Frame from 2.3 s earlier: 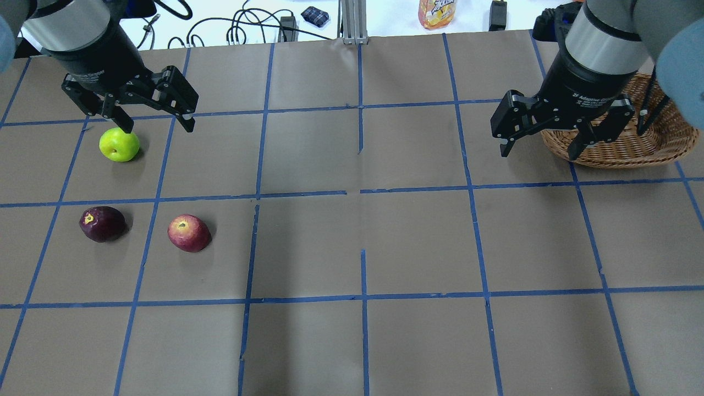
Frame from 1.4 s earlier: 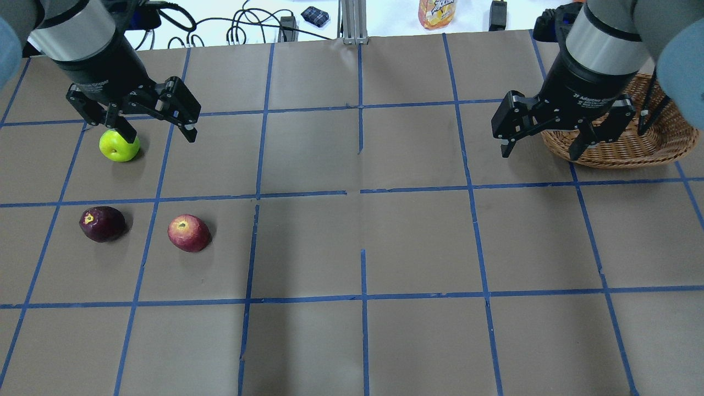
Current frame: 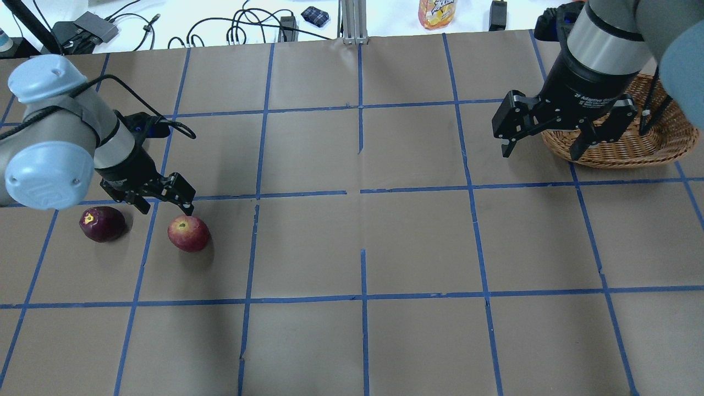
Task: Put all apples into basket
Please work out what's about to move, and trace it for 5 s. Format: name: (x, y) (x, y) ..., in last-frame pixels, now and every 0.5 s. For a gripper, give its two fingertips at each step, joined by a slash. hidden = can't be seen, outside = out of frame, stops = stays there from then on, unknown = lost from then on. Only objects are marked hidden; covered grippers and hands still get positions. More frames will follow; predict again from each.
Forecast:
red apple: (189, 233) (189, 233) (189, 233) (223, 218) (266, 199) (315, 187) (331, 186) (345, 186) stops
robot's left gripper: (151, 211)/(191, 213) (163, 221)/(201, 222) (170, 222)/(206, 224) (175, 226)/(205, 227) (210, 197)/(242, 194) (301, 185)/(331, 177) (328, 185)/(361, 177) (275, 151)/(314, 139) (131, 149)/(169, 149) (59, 182)/(95, 184) (72, 203)/(107, 202)
robot's right gripper: (506, 153)/(568, 156) (506, 152)/(568, 156) (506, 149)/(568, 153) (506, 149)/(568, 154) (507, 150)/(569, 154) (508, 151)/(570, 154) (504, 154)/(565, 158) (492, 164)/(548, 168) (429, 154)/(475, 162) (356, 167)/(398, 178) (329, 178)/(368, 189)

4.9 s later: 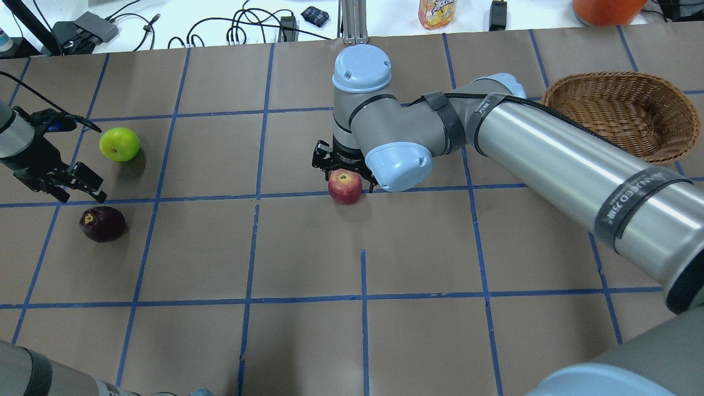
red apple: (345, 186) (345, 186) (345, 186) (346, 185) (397, 152) (527, 111) (603, 107) (625, 112) (616, 112) (608, 111) (609, 110)
dark purple apple: (102, 223) (102, 223) (103, 222) (109, 206) (215, 185) (311, 182) (342, 183) (351, 181) stops
robot's left gripper: (69, 200)/(104, 200) (84, 218)/(119, 217) (87, 225)/(120, 227) (99, 207)/(130, 208) (209, 187)/(243, 184) (296, 187)/(328, 178) (328, 188)/(361, 179) (302, 166)/(341, 157) (185, 130)/(225, 125) (111, 105)/(151, 108) (93, 113)/(129, 116)
robot's right gripper: (330, 178)/(370, 189) (326, 181)/(364, 191) (327, 184)/(363, 194) (331, 183)/(361, 190) (378, 147)/(410, 153) (511, 110)/(547, 113) (593, 107)/(630, 105) (611, 116)/(646, 112) (596, 119)/(628, 117) (586, 112)/(626, 111) (518, 98)/(560, 98)

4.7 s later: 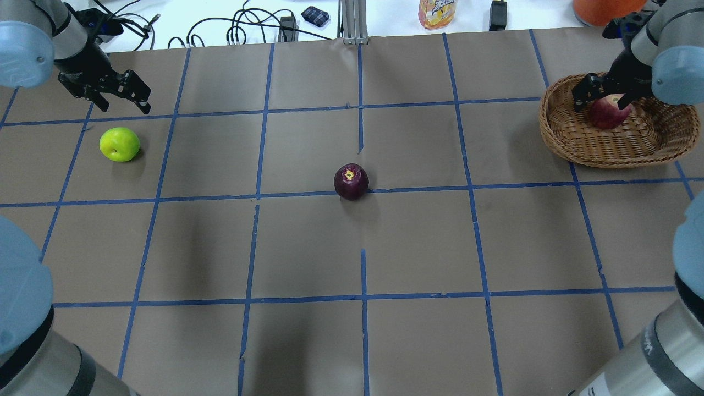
dark purple apple: (351, 181) (351, 181) (351, 181) (351, 181) (351, 181) (351, 181) (350, 180) (384, 141) (482, 93) (601, 84) (639, 90)
green apple: (120, 144) (120, 144) (120, 144) (118, 144) (115, 144) (113, 144) (109, 145) (102, 147) (92, 148) (87, 148) (111, 139)
robot's left gripper: (107, 108)/(146, 111) (93, 117)/(128, 120) (102, 131)/(135, 133) (105, 139)/(137, 141) (100, 141)/(132, 144) (97, 142)/(128, 145) (94, 146)/(125, 150) (87, 150)/(117, 154) (78, 154)/(107, 158) (73, 155)/(103, 160) (71, 146)/(98, 151)
robot's right gripper: (576, 108)/(617, 106) (484, 97)/(526, 101) (397, 119)/(438, 128) (350, 153)/(390, 161) (336, 171)/(374, 179) (331, 176)/(369, 183) (333, 180)/(368, 187) (351, 144)/(384, 154) (463, 88)/(501, 96) (586, 81)/(626, 84) (647, 98)/(686, 98)

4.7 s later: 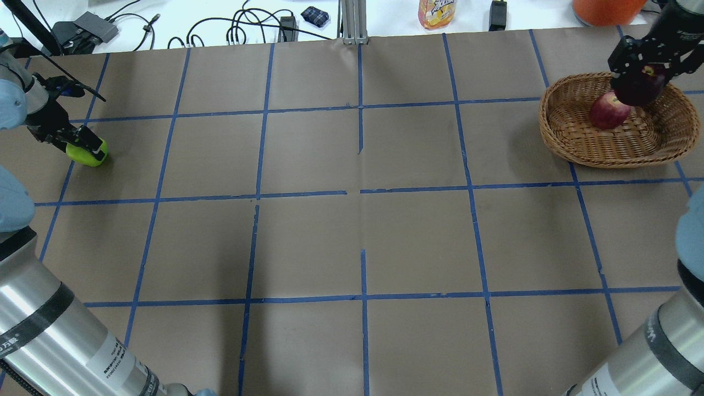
dark purple apple: (638, 85) (640, 93) (642, 101) (645, 109) (645, 108) (645, 107) (645, 107) (645, 107) (645, 107) (645, 107) hidden
green apple: (86, 148) (123, 135) (160, 121) (196, 108) (281, 122) (349, 143) (357, 160) (371, 161) (379, 159) stops
robot's left gripper: (71, 153)/(101, 158) (70, 144)/(97, 149) (92, 124)/(120, 130) (179, 110)/(210, 113) (277, 121)/(311, 117) (333, 149)/(368, 145) (340, 165)/(374, 161) (316, 135)/(357, 129) (236, 91)/(286, 89) (165, 110)/(223, 110) (136, 137)/(196, 140)
robot's right gripper: (613, 85)/(654, 87) (649, 102)/(687, 103) (640, 112)/(676, 113) (631, 110)/(671, 112) (636, 105)/(677, 107) (630, 88)/(678, 90) (576, 83)/(627, 91) (546, 92)/(595, 103) (482, 96)/(527, 103) (406, 111)/(447, 116) (368, 130)/(406, 136)

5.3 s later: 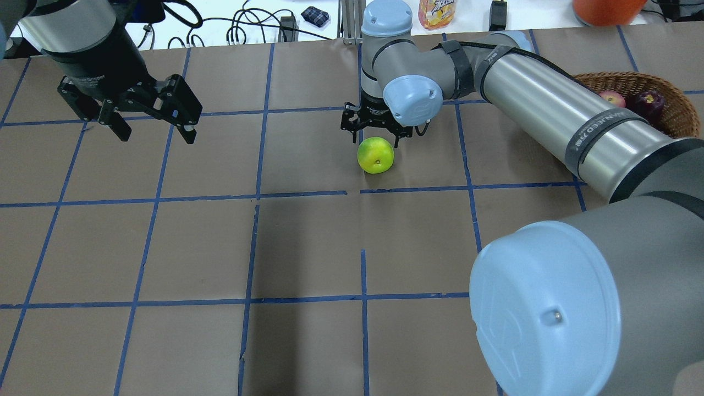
green apple: (376, 155) (377, 156) (379, 150) (412, 131) (505, 108) (590, 88) (586, 108) (589, 124) (575, 117) stops
robot's left gripper: (132, 137)/(191, 139) (132, 132)/(192, 131) stops
robot's right gripper: (357, 140)/(395, 145) (358, 152)/(395, 156) (360, 158)/(395, 162) (391, 123)/(428, 128) (511, 84)/(554, 86) (567, 91)/(609, 92) (562, 110)/(601, 112) (572, 116)/(614, 120) (598, 89)/(647, 96) (592, 87)/(653, 96) (507, 118)/(567, 123)

